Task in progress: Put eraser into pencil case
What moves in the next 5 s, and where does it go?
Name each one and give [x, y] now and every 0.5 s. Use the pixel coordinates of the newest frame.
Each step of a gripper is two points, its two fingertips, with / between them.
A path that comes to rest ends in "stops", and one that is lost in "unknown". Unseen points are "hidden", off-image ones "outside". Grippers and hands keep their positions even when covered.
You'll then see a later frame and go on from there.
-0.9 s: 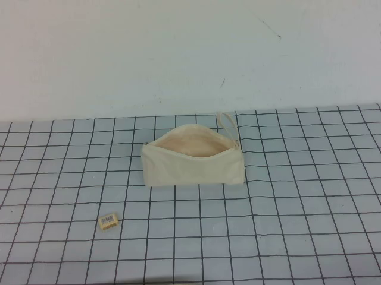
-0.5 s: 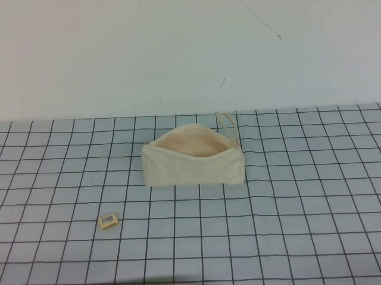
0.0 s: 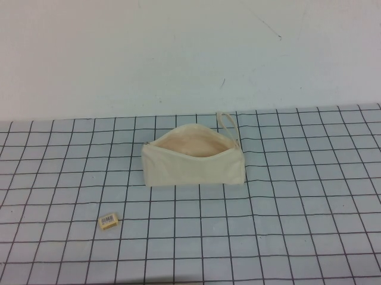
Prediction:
small yellow eraser: [108, 221] [108, 221] [108, 221] [108, 221] [108, 221] [108, 221] hidden hidden hidden [111, 235] [158, 145]
robot's left gripper: outside outside outside outside outside [46, 190]/[46, 190] [93, 193]/[108, 215] [107, 205]/[120, 222] [108, 213]/[120, 226] [109, 227]/[115, 234] [155, 147]/[164, 151]

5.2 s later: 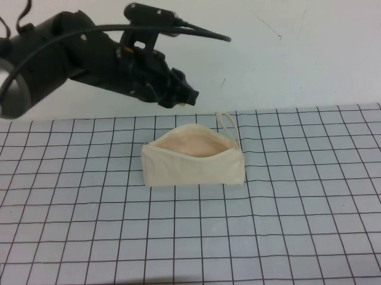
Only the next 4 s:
robot's left gripper: [180, 93]/[190, 97] [173, 78]/[189, 86] outside outside outside outside outside outside outside

